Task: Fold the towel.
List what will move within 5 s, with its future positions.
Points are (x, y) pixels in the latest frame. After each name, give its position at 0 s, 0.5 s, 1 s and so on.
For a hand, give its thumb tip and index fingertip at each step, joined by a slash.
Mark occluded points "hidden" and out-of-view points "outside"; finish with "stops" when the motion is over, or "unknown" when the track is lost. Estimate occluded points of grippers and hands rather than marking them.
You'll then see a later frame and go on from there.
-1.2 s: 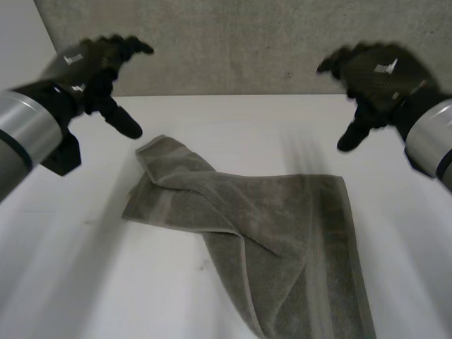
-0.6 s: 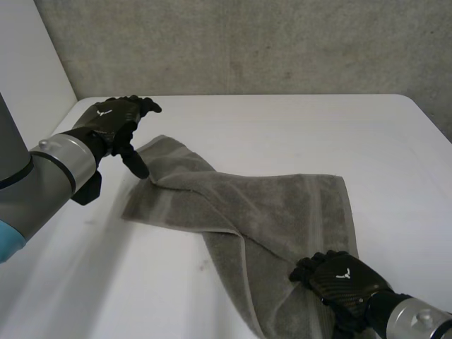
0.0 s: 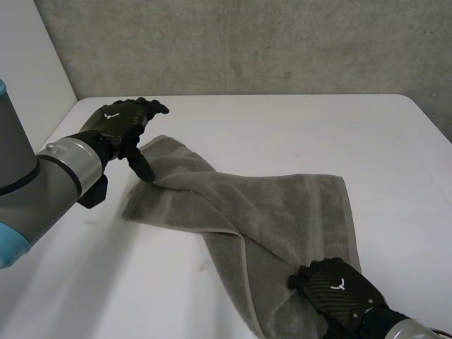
gray towel: (268, 234) (269, 235) (269, 236) (264, 228) (257, 216) (258, 217) (265, 225) (272, 230) (272, 220) (271, 188) (268, 152)
left black-gloved robot hand: (150, 179)/(167, 112) (152, 178)/(169, 110) (153, 179)/(171, 110) (154, 180)/(172, 111) (161, 208)/(177, 164) (182, 239)/(198, 208) (184, 220)/(196, 198) (180, 194)/(187, 183) (174, 181)/(181, 171) (162, 168)/(170, 152) (135, 157)/(149, 118)
right black-gloved robot hand: (328, 338)/(290, 285) (322, 327)/(293, 288) (323, 338)/(283, 294) (323, 309)/(295, 272) (332, 270)/(320, 245) (340, 274)/(330, 252) (340, 289)/(322, 255) (333, 306)/(306, 258) (316, 303)/(290, 253) (349, 191)/(336, 169) (345, 172)/(328, 147)

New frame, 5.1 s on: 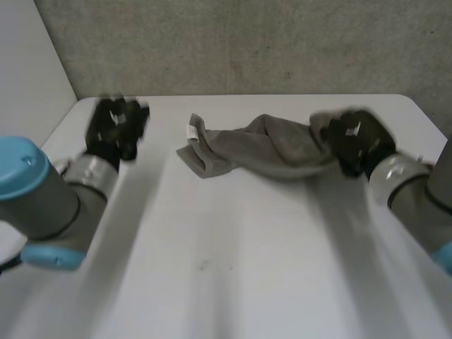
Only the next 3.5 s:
gray towel: (267, 146) (284, 163) (302, 180) (284, 195) (293, 189) (298, 180) (270, 189) (232, 230)
left black-gloved robot hand: (131, 155)/(146, 113) (182, 196)/(201, 150) (217, 194)/(235, 152) (219, 218)/(234, 170) (253, 271)/(261, 221) (239, 228)/(244, 210) (147, 171)/(154, 156) (119, 229)/(129, 216)
right black-gloved robot hand: (345, 169)/(327, 143) (354, 149)/(337, 124) (375, 100)/(361, 79) (369, 122)/(356, 104) (376, 115)/(364, 95) (371, 109)/(359, 88) (353, 152)/(340, 133) (322, 244)/(302, 227)

